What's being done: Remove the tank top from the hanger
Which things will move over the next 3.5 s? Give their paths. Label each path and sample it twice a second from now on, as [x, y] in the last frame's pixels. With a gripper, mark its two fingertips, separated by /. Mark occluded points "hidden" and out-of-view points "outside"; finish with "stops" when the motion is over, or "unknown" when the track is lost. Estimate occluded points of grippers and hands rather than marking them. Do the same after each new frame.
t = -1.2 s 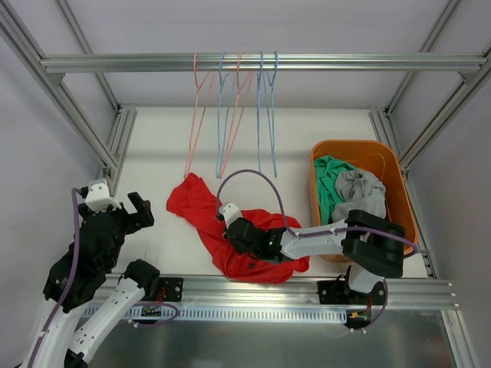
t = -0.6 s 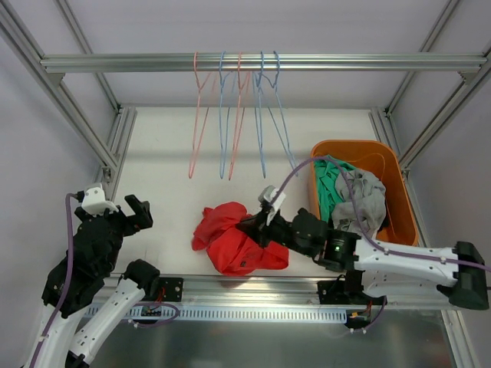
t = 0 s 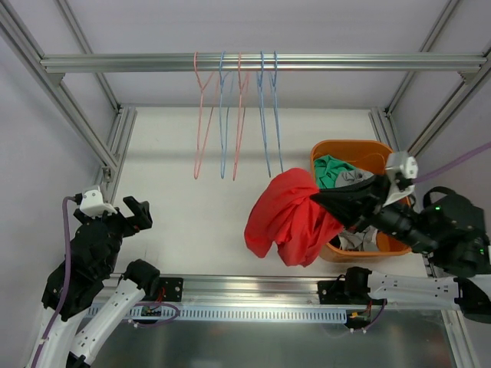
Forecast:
red tank top: [294, 217] [362, 164] [354, 177] [344, 199] [346, 201] stops
robot's left gripper: [115, 208]/[146, 201] [115, 208]/[146, 201] [116, 208]/[147, 201] [117, 208]/[147, 201] [119, 208]/[149, 202] [119, 204]/[149, 195] [114, 200]/[146, 192] [103, 211]/[136, 206]
robot's right gripper: [313, 192]/[313, 191] [386, 127]/[386, 127] [367, 138]/[368, 138] [361, 192]/[361, 192] [356, 197]/[356, 197] [353, 180]/[381, 190] [366, 190]/[401, 193] [380, 231]/[418, 234]

